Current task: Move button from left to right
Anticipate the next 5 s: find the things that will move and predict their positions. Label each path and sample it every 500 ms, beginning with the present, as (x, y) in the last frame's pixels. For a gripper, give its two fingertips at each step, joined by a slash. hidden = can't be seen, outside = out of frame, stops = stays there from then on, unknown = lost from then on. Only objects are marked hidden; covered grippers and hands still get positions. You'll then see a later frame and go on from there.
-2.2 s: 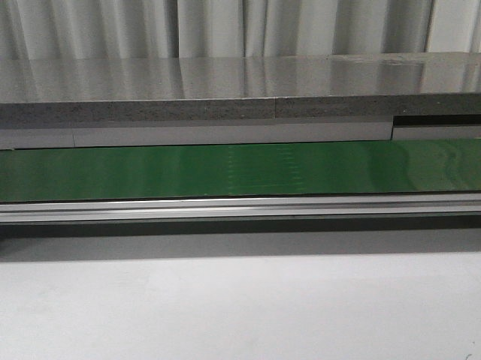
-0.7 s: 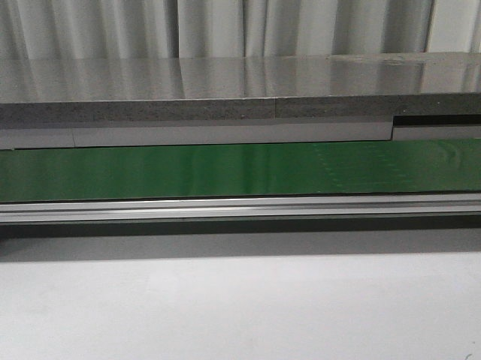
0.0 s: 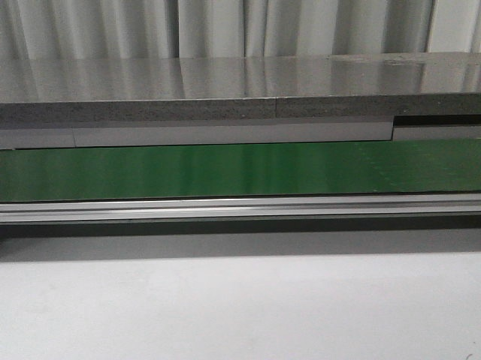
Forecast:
black push button with yellow cap: hidden hidden hidden (1, 156) (16, 160) (39, 162) (74, 161) (110, 160) (147, 159) (183, 159) (219, 158)

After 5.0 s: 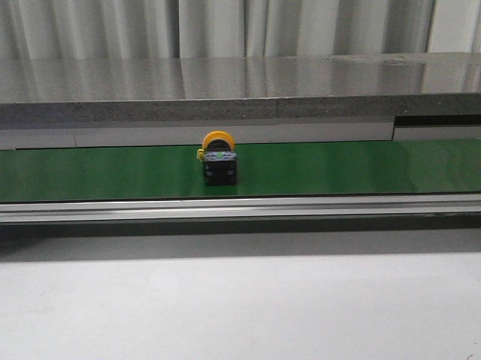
black push button with yellow cap: (219, 158) (253, 157) (289, 157) (324, 156) (360, 155) (398, 155) (433, 154) (434, 154) hidden hidden hidden
robot's right gripper: outside outside outside outside outside (444, 98)/outside (420, 151)/(475, 150) (429, 159)/(461, 158) outside outside outside

